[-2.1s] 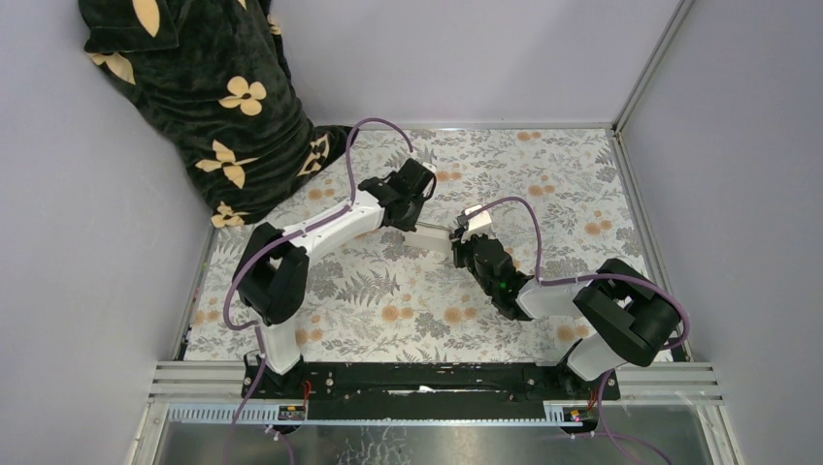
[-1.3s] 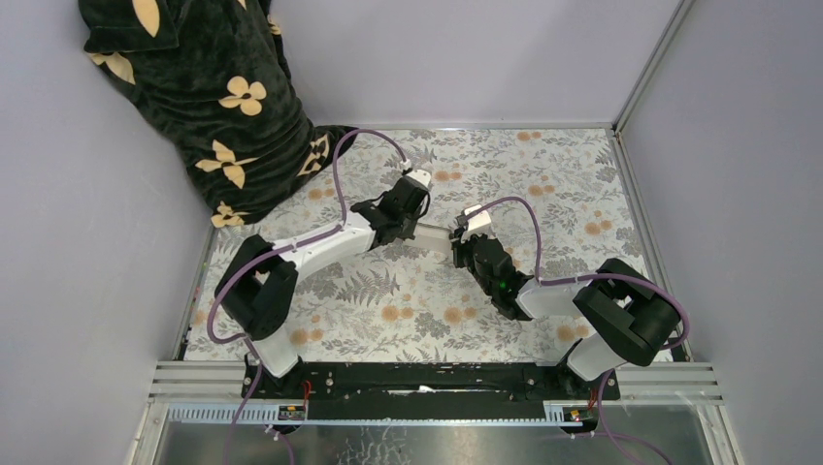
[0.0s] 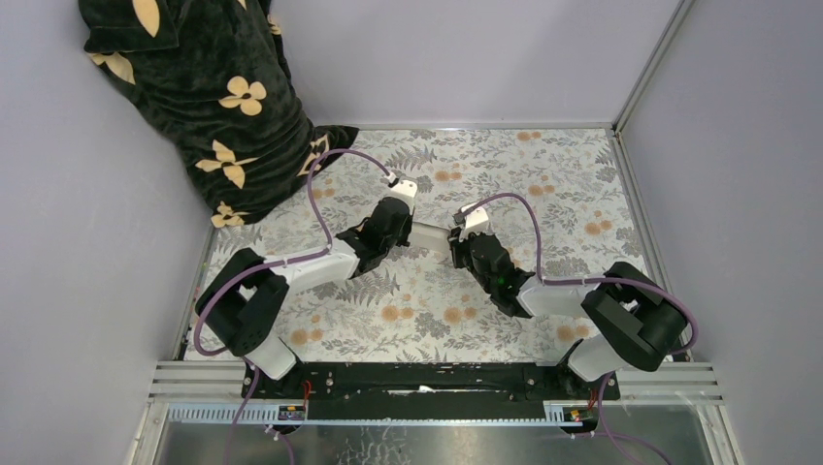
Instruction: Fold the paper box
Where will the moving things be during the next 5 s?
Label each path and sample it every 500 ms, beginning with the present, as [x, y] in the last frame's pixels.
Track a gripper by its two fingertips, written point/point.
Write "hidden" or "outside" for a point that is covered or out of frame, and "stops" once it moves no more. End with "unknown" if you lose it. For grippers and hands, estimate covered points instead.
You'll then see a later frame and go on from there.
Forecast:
robot's left gripper: [403, 223]/[403, 223] [406, 220]/[406, 220] [411, 217]/[411, 217] [420, 212]/[420, 212] [421, 208]/[421, 208] [427, 208]/[427, 208] [429, 207]/[429, 207] [429, 207]/[429, 207] [429, 207]/[429, 207] [425, 209]/[425, 209] [421, 207]/[421, 207]
robot's right gripper: [449, 237]/[452, 236] [451, 248]/[459, 245] [450, 258]/[474, 245] [439, 246]/[461, 227] [442, 242]/[463, 222] [442, 238]/[465, 215] [440, 245]/[460, 222] [445, 238]/[457, 225] [445, 236]/[456, 225] [444, 234]/[452, 225] [441, 239]/[449, 231]

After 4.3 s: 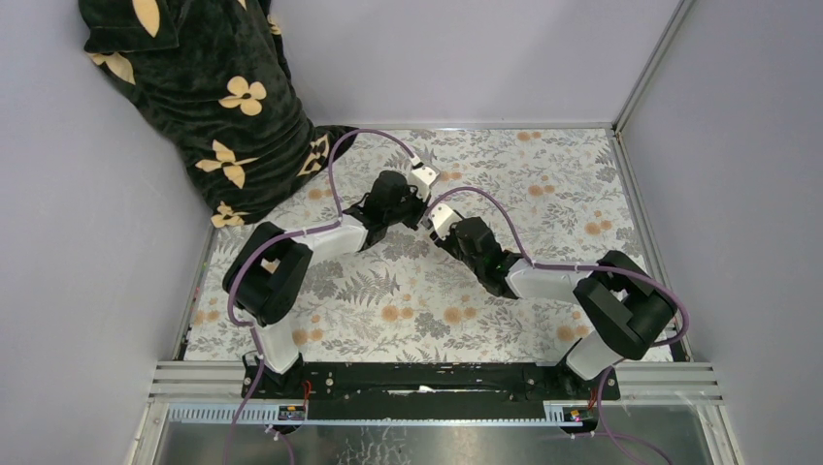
white paper box: [435, 226] [428, 227] [432, 226] [436, 225] [444, 225] [452, 226] stops
robot's left gripper: [428, 208]/[428, 208] [420, 209]/[420, 209] [424, 205]/[424, 206] [429, 202]/[429, 203] [434, 200]/[435, 200] [441, 198]/[441, 198] [446, 199]/[446, 199] stops
robot's right gripper: [446, 234]/[455, 225] [441, 240]/[449, 231] [442, 236]/[449, 229] [444, 234]/[453, 226] [442, 237]/[460, 222] [457, 202]/[466, 197] [453, 209]/[460, 205] stops

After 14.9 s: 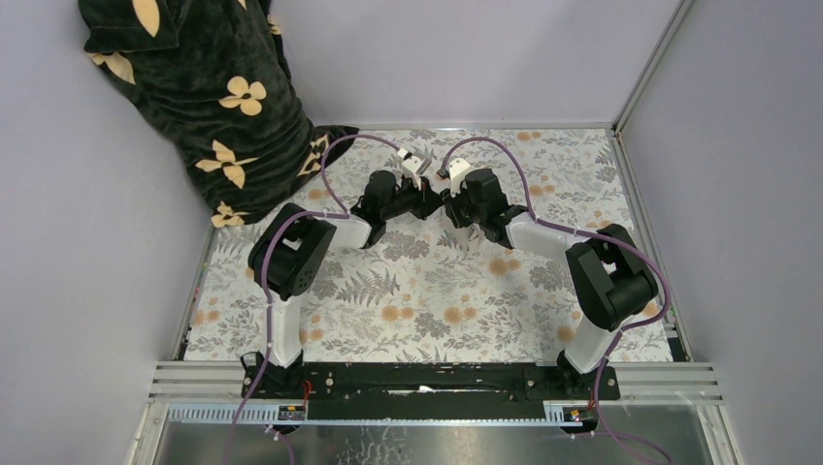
white paper box: [460, 226] [460, 226] [460, 227] [459, 227] [459, 227] [459, 227] [459, 227] [463, 228] [461, 247] [456, 276] [454, 303]
robot's left gripper: [445, 196]/[445, 196] [443, 198]/[443, 198] [444, 199]/[444, 199] [445, 198]/[445, 198] [447, 197]/[447, 197] [449, 199]/[449, 199] [449, 198]/[449, 198] [448, 199]/[449, 199] [428, 169]/[432, 171] [395, 250]/[399, 255] [409, 290]/[411, 302]
robot's right gripper: [448, 212]/[455, 207] [447, 213]/[456, 207] [448, 216]/[461, 207] [457, 208]/[462, 205] [458, 208]/[459, 207] [448, 217]/[465, 204] [453, 226]/[466, 217] [458, 225]/[465, 220] [460, 236]/[466, 231] [456, 271]/[459, 264] [455, 296]/[455, 288]

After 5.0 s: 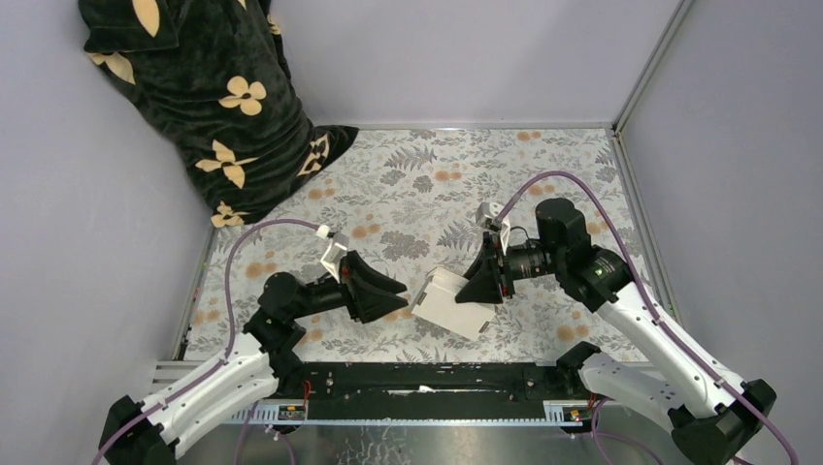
white paper box: [454, 303] [458, 308] [460, 308] [459, 310] [456, 312] [451, 313] [437, 313] [417, 313] [419, 329] [422, 352] [424, 330]
robot's left gripper: [409, 289]/[410, 301] [421, 301]/[419, 316] [429, 304]/[430, 318] [422, 286]/[426, 302] [432, 297]/[434, 314] [443, 307]/[443, 314] [425, 296]/[428, 303] [413, 311]/[417, 317] [416, 327]/[419, 334] [414, 351]/[413, 359] [412, 335]/[413, 343]
robot's right gripper: [455, 296]/[455, 288] [455, 301]/[455, 293] [455, 300]/[454, 292] [453, 304]/[452, 296] [448, 306]/[447, 298] [442, 306]/[442, 299] [457, 271]/[470, 259] [479, 286]/[490, 279] [460, 294]/[470, 283] [472, 305]/[478, 293] [475, 316]/[483, 305]

